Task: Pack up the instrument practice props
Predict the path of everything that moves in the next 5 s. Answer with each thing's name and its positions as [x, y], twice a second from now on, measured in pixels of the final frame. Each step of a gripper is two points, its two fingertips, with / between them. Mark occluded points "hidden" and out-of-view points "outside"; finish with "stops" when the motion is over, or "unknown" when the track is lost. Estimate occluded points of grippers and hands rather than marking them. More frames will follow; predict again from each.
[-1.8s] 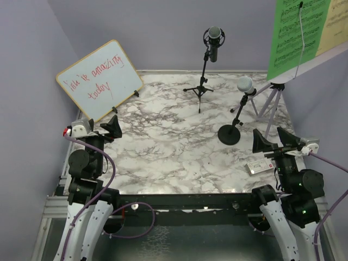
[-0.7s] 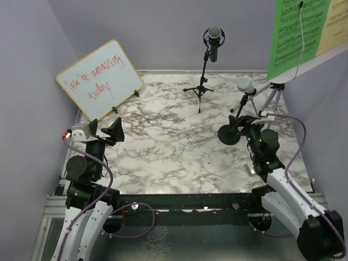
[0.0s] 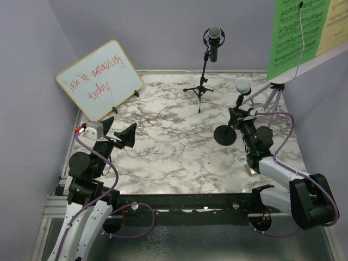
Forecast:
white microphone: [244, 86] [214, 93] [196, 92] [189, 94] [189, 95] [189, 95] [187, 98] [186, 101] [186, 104] [186, 104] [183, 106]
black round-base microphone stand: [230, 124] [204, 128] [187, 127] [183, 128] [183, 128] [183, 128] [183, 131] [183, 135] stops
robot's left gripper: [115, 117]/[136, 122] [134, 118]/[151, 129] [147, 120]/[160, 126] [168, 119]/[180, 126] [175, 110]/[186, 119] [185, 107]/[192, 114] [187, 111]/[188, 112] [190, 117]/[190, 118] stops
robot's right gripper: [229, 108]/[232, 107] [199, 114]/[201, 112] [178, 115]/[179, 113] [180, 120]/[187, 109] [189, 127]/[198, 119] [194, 128]/[201, 124] [193, 128]/[197, 125] [190, 128]/[192, 127] [189, 132]/[191, 132] [190, 135]/[191, 135] [188, 138]/[189, 138]

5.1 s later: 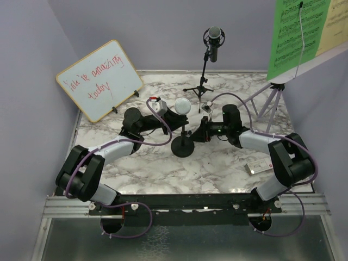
white microphone: [183, 106] [181, 107] [181, 108] [181, 108] [179, 106] [172, 99] [165, 96] [165, 98] stops
black round-base microphone stand: [183, 136] [182, 137] [181, 138] [181, 138] [180, 137] [174, 133] [170, 130] [171, 132] stops
robot's left gripper: [188, 119]/[188, 121] [187, 121]/[188, 122] [187, 121]/[187, 123] [187, 121]/[187, 123] [185, 120]/[186, 122] [180, 116]/[180, 117] [176, 114]/[177, 115] [176, 115]/[176, 116] [177, 118]/[177, 119] stops
robot's right gripper: [188, 139]/[189, 138] [190, 135]/[193, 136] [188, 132]/[190, 134] [187, 134]/[187, 135] [186, 133]/[186, 133] [178, 132]/[178, 131] [174, 131]/[174, 130] [172, 135]/[175, 130] [167, 148]/[179, 134] [177, 140]/[186, 137] [176, 133]/[181, 134]

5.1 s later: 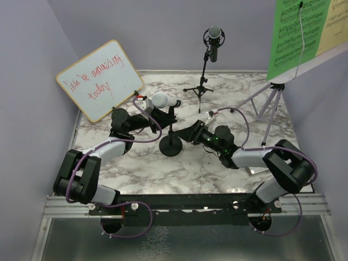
robot's right gripper: [175, 132]/[179, 133] [174, 132]/[176, 133] [172, 135]/[174, 137] [175, 135]/[176, 137] [175, 136]/[176, 137] [174, 136]/[175, 135] [179, 133]/[180, 131] [181, 137]/[187, 125] [179, 136]/[182, 122] [180, 138]/[179, 128] [176, 133]/[176, 132]

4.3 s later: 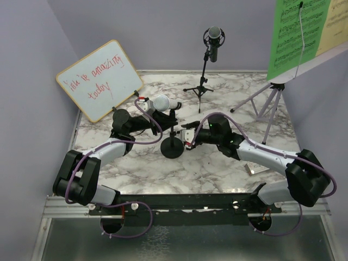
white microphone: [166, 103] [164, 100] [161, 97] [160, 95] [161, 96] [162, 97] [163, 99] [164, 101] stops
black round-base microphone stand: [172, 135] [170, 134] [168, 133] [166, 132] [166, 132] [166, 133] [166, 133] [167, 134] stops
robot's left gripper: [178, 121]/[178, 122] [178, 121]/[178, 122] [176, 119]/[177, 121] [167, 111]/[168, 112] [165, 110]/[166, 111] [168, 112]/[169, 113] [170, 115]/[171, 116] [171, 116]/[172, 117] stops
robot's right gripper: [181, 138]/[181, 126] [177, 138]/[176, 131] [175, 133]/[175, 132] [169, 129]/[169, 128] [172, 135]/[173, 129] [175, 134]/[186, 119] [177, 134]/[184, 125] [173, 133]/[178, 129] [173, 131]/[175, 129] [172, 132]/[173, 130] [174, 133]/[174, 133]

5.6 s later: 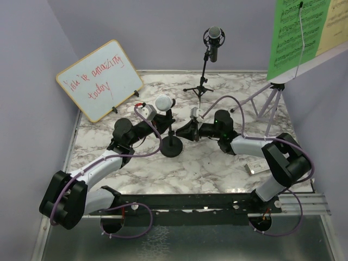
white microphone: [165, 103] [167, 100] [166, 101] [166, 101] [166, 101] [166, 102] [166, 102] [166, 102] [168, 101] [168, 106] [168, 109]
robot's right gripper: [177, 133]/[177, 130] [173, 131]/[174, 129] [174, 133]/[178, 125] [178, 135]/[185, 124] [177, 126]/[182, 123] [177, 129]/[181, 125] [177, 131]/[182, 126] [179, 139]/[184, 133] [175, 139]/[180, 131] [174, 136]/[179, 127] [172, 124]/[177, 114]

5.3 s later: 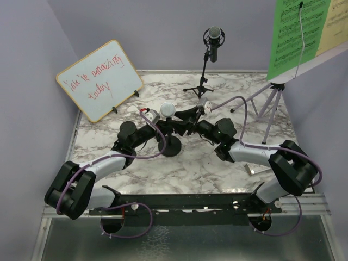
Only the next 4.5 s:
white microphone: [168, 109] [168, 108] [170, 116] [176, 114] [179, 111] [178, 112] [177, 114] [175, 118] [172, 125] [169, 129]
black round-base microphone stand: [170, 139] [169, 139] [174, 138] [180, 134] [184, 131] stops
robot's left gripper: [173, 124]/[174, 125] [173, 124]/[174, 125] [168, 126]/[175, 134] [159, 117]/[171, 124] [148, 89]/[164, 89] [165, 87]/[181, 90] [180, 100]/[194, 107] [174, 106]/[186, 114] [170, 116]/[181, 124] [177, 117]/[184, 123]
robot's right gripper: [167, 121]/[172, 113] [166, 119]/[167, 117] [169, 126]/[171, 123] [180, 119]/[183, 117] [182, 118]/[185, 116] [182, 118]/[185, 116] stops

